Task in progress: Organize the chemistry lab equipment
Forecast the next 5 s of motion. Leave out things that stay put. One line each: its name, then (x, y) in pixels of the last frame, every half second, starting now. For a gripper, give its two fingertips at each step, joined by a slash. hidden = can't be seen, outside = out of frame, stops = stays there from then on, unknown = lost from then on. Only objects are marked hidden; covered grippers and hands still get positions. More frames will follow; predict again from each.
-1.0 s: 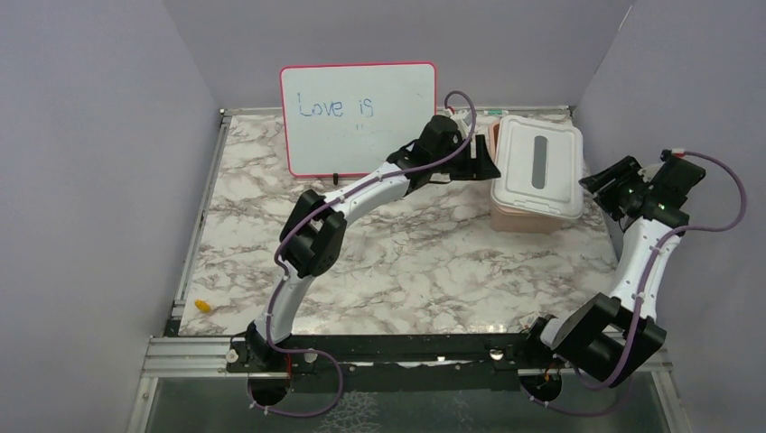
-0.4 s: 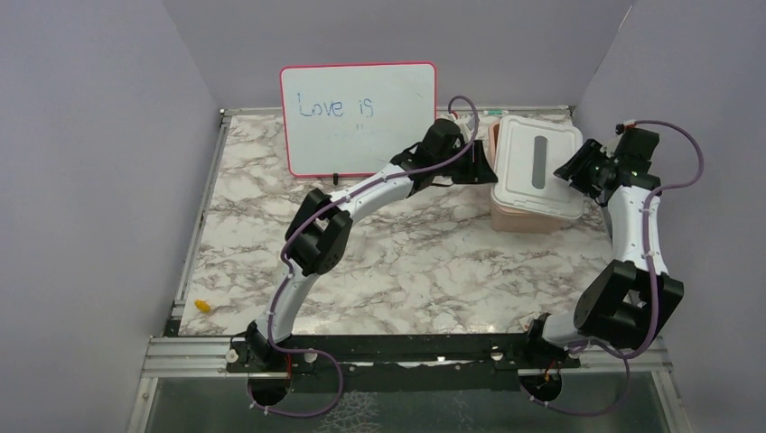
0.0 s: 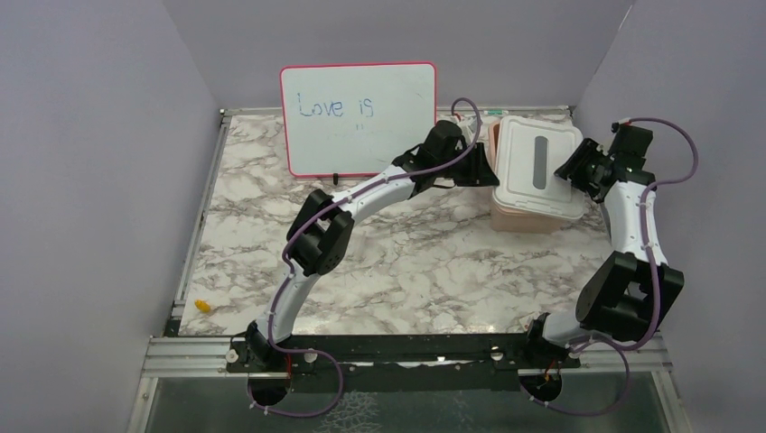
white plastic lid: (539, 167) (537, 164) (537, 165) (535, 167) (535, 167) (533, 167) (521, 168) stops
pink plastic bin: (531, 179) (531, 179) (531, 179) (531, 179) (531, 179) (529, 179) (517, 178) stops
robot's left gripper: (490, 182)/(497, 182) (496, 186)/(499, 186) (491, 189)/(497, 189) (485, 195)/(494, 195) (486, 189)/(502, 189) (485, 191)/(499, 191) (467, 188)/(482, 187) (434, 158)/(455, 158) (340, 158)/(377, 165) (245, 191)/(291, 190) (208, 208)/(256, 199)
robot's right gripper: (557, 173)/(571, 182) (556, 169)/(567, 175) (556, 171)/(567, 177) (554, 174)/(567, 181) (553, 167)/(568, 175) (544, 159)/(559, 166) (531, 159)/(544, 165) (546, 160)/(561, 169) (542, 174)/(556, 183) (551, 177)/(582, 196) (581, 193)/(614, 220)

